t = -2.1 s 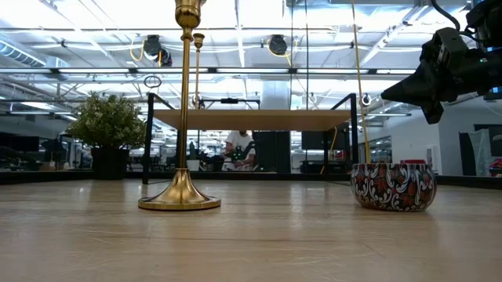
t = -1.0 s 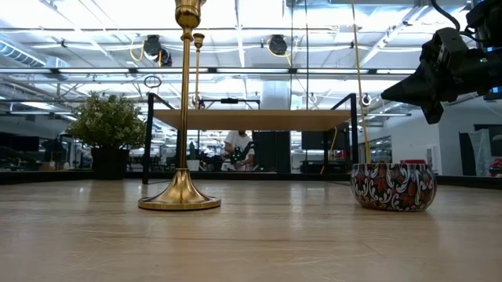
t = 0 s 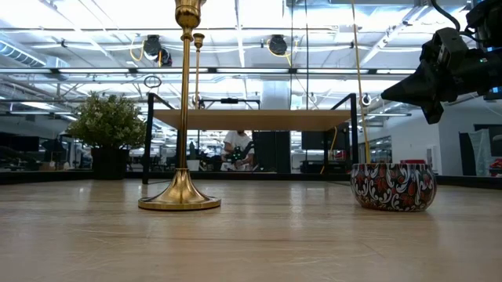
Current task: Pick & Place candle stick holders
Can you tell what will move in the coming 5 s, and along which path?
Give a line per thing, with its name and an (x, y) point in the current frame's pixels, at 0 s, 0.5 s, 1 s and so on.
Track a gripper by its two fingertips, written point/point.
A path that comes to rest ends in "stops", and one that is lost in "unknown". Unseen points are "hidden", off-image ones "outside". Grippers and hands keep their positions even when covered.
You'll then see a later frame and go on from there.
gold candlestick holder: hidden hidden hidden hidden (187, 14) (195, 20) (185, 34) (177, 78) (144, 139) (129, 176) (145, 177)

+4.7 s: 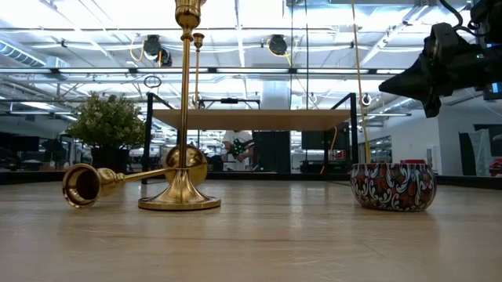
gold candlestick holder: (135, 176) (152, 177) (173, 176) (179, 177) (185, 177) stops
robot's left gripper: outside outside outside outside outside outside outside outside outside (181, 10)/(177, 10) (191, 56)/(187, 57)

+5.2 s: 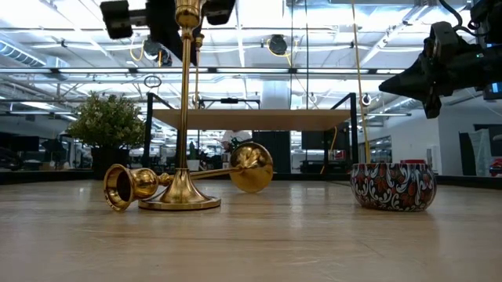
robot's left gripper: (196, 67)/(192, 68) (212, 89)/(208, 90) (219, 95)/(215, 97) (231, 121)/(227, 123) (235, 156)/(230, 159) (239, 160)/(235, 163) (238, 160)/(233, 162) (243, 156)/(238, 158) (248, 156)/(229, 166) (240, 161)/(224, 169) (240, 178)/(227, 185)

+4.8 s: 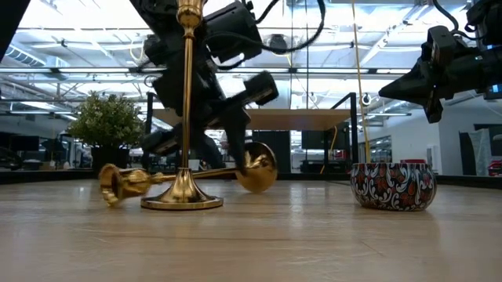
gold candlestick holder: (188, 175) (191, 176) (201, 175) (213, 175) (224, 175) (207, 171) (185, 135) (193, 68) (212, 16) (217, 16) (208, 35)
gold candlestick holder: (184, 105) (184, 105) (209, 105) (239, 105) (269, 104) (281, 104) stops
robot's left gripper: (241, 177)/(228, 184) (237, 179)/(224, 186) (225, 185)/(223, 186) (223, 187)/(220, 188) (225, 187)/(224, 187) (194, 187)/(193, 187) (165, 152)/(164, 152) (180, 77)/(180, 77) (222, 23)/(223, 23) (225, 24)/(225, 24) (207, 47)/(207, 46)

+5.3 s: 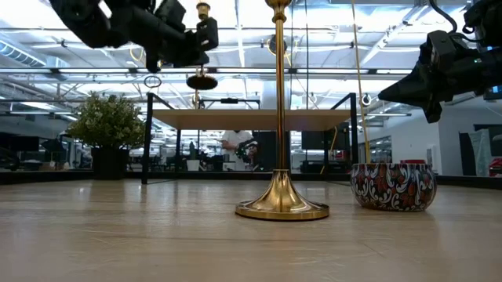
gold candlestick holder: (202, 46) (205, 65) (198, 70) (195, 73) (189, 75) (188, 74) stops
robot's left gripper: (208, 60)/(209, 59) (210, 77)/(211, 77) (204, 86)/(205, 86) (195, 93)/(196, 93) (192, 96)/(197, 96) (190, 95)/(195, 94) (188, 83)/(194, 83) (185, 69)/(191, 69) stops

